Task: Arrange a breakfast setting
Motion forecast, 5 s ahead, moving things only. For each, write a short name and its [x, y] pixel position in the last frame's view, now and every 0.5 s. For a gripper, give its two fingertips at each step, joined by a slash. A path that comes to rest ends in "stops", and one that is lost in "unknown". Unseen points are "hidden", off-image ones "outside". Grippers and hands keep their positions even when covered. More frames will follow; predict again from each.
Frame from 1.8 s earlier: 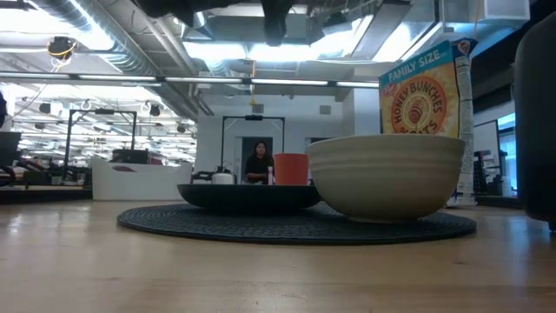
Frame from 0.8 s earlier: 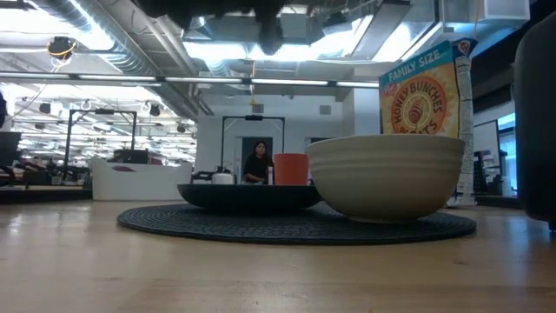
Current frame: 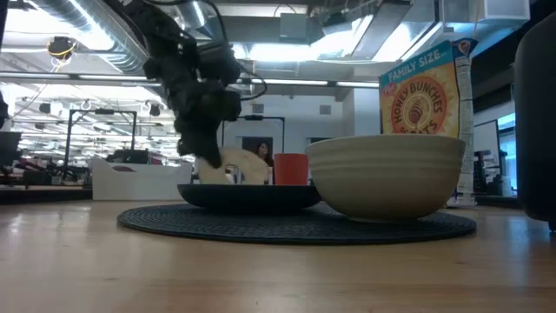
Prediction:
red apple: [124, 179] [124, 179] [124, 179] [124, 179] [124, 179] [124, 179] hidden hidden hidden [215, 14] hidden
robot's left gripper: [217, 169]/[218, 168] [200, 167]/[202, 161] [172, 136]/[176, 138] [146, 138]/[142, 139] [141, 148]/[127, 151] [137, 168]/[120, 172] [131, 184]/[117, 187] [139, 146]/[136, 154] [199, 78]/[211, 61] [235, 3]/outside [245, 1]/outside
robot's right gripper: outside outside outside outside [312, 15]/[321, 23] [315, 21]/[323, 28] [316, 22]/[324, 29] [313, 20]/[321, 26] [275, 10]/[283, 20] outside outside

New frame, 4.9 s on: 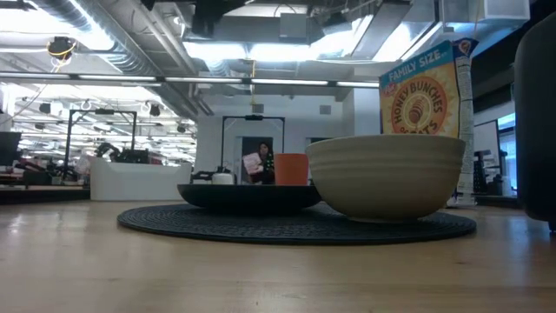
red apple: hidden hidden hidden hidden hidden hidden [288, 1] [284, 4] [279, 7] [279, 9] [266, 50]
robot's left gripper: outside [246, 8]/outside outside outside outside outside outside outside outside outside [276, 24]/[276, 24]
robot's right gripper: outside outside outside outside outside outside outside outside outside outside outside/[299, 2]

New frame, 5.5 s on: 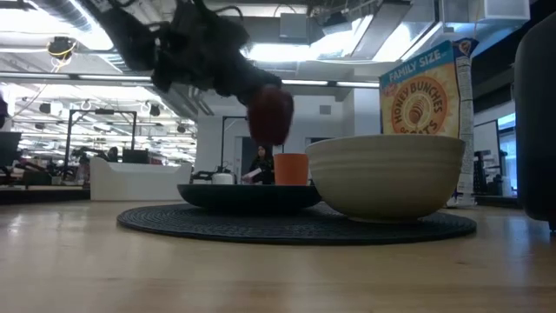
red apple: [270, 116] [286, 153] [286, 163] [286, 170] stops
orange cup: [291, 176] [291, 176] hidden hidden hidden hidden hidden hidden hidden [319, 152] [306, 160]
robot's left gripper: [281, 80]/[281, 80] [298, 119]/[298, 119] [303, 136]/[301, 134] [298, 112]/[296, 105] [272, 105]/[277, 99] [286, 117]/[293, 114] [287, 153]/[291, 153] [288, 168]/[289, 169] [309, 146]/[309, 146] [325, 145]/[324, 145] [308, 151]/[308, 152]

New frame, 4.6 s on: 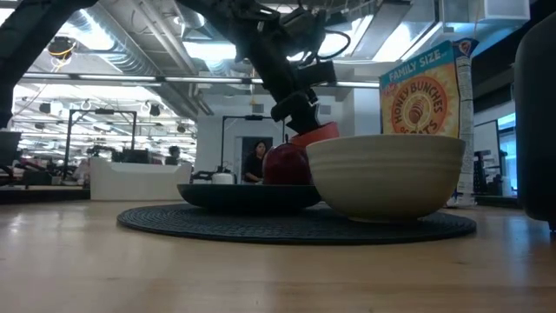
orange cup: [319, 152] [302, 162] [304, 171] stops
robot's left gripper: [323, 145]/[323, 145] [304, 154]/[304, 154] [301, 159]/[301, 160] [302, 152]/[303, 152] [275, 111]/[278, 106] [165, 39]/[169, 27] outside outside outside outside outside
robot's right gripper: outside outside outside outside outside outside outside/[338, 8] [330, 12]/[342, 29] [323, 20]/[334, 42] [312, 10]/[325, 33] [303, 2]/[316, 26]

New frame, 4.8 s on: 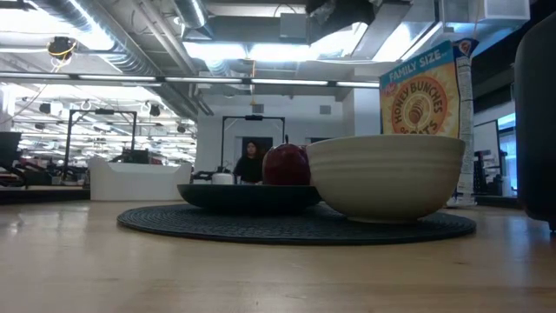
robot's left gripper: outside outside outside outside outside outside outside outside outside outside [192, 57]/[192, 57]
robot's right gripper: [308, 6]/[321, 29] outside outside outside outside outside outside outside outside outside outside

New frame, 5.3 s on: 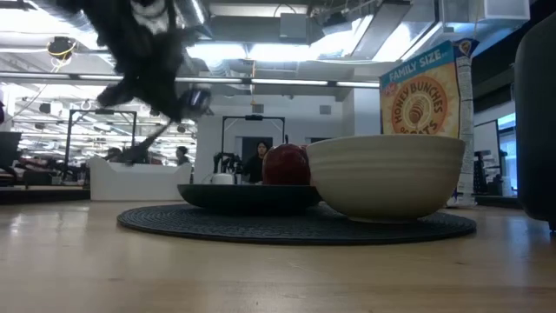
metal spoon: [167, 125] [166, 171] [169, 183] [162, 188] [137, 200] [127, 205] [127, 205] [127, 205] [127, 205] [116, 206] [117, 183]
robot's left gripper: [181, 120]/[181, 120] [177, 171]/[177, 171] [180, 188]/[181, 187] [182, 183]/[183, 182] [168, 190]/[176, 184] [188, 109]/[195, 98] [125, 172]/[137, 167] [130, 201]/[142, 198] [133, 210]/[145, 207] [119, 220]/[121, 219] [138, 188]/[140, 187]

